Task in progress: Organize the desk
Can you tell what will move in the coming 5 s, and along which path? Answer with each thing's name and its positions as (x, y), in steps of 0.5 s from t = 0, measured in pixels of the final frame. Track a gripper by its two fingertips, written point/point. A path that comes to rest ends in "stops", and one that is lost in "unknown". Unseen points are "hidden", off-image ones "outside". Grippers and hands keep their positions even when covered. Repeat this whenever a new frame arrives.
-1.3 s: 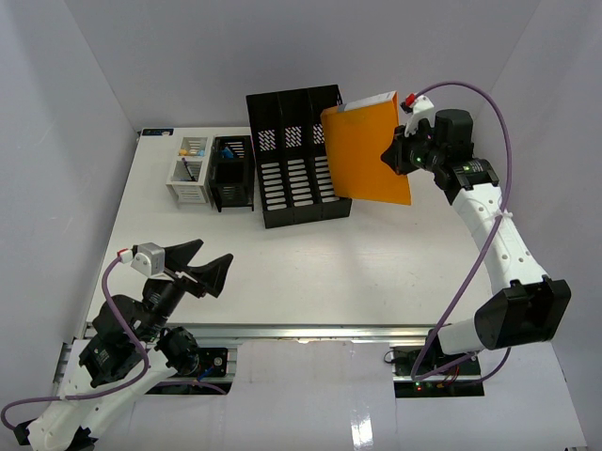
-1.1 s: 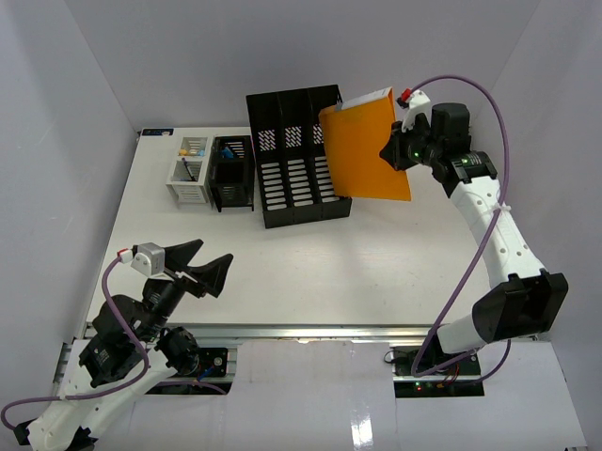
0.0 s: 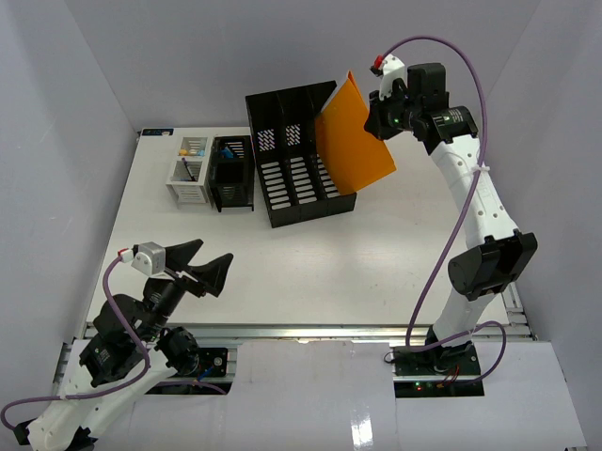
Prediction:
orange folder: (352, 138) (344, 139) (338, 139) (337, 139) (337, 139) (337, 138) (338, 129) (337, 133) stops
robot's left gripper: (203, 239)/(231, 252) (205, 239)/(233, 252) (206, 239)/(236, 252) (206, 239)/(235, 252) (206, 240)/(234, 254) (206, 240)/(235, 254) (206, 240)/(235, 254) (207, 240)/(235, 254) (208, 241)/(236, 255) (217, 243)/(245, 259) (219, 243)/(247, 259)
robot's right gripper: (366, 127)/(367, 126) (345, 117)/(346, 117) (328, 120)/(351, 106) (380, 133)/(408, 113) (364, 194)/(385, 166) (351, 162)/(357, 156) (359, 132)/(359, 132) (341, 137)/(364, 120) (376, 195)/(405, 177) (400, 238)/(431, 232) (408, 234)/(440, 231)

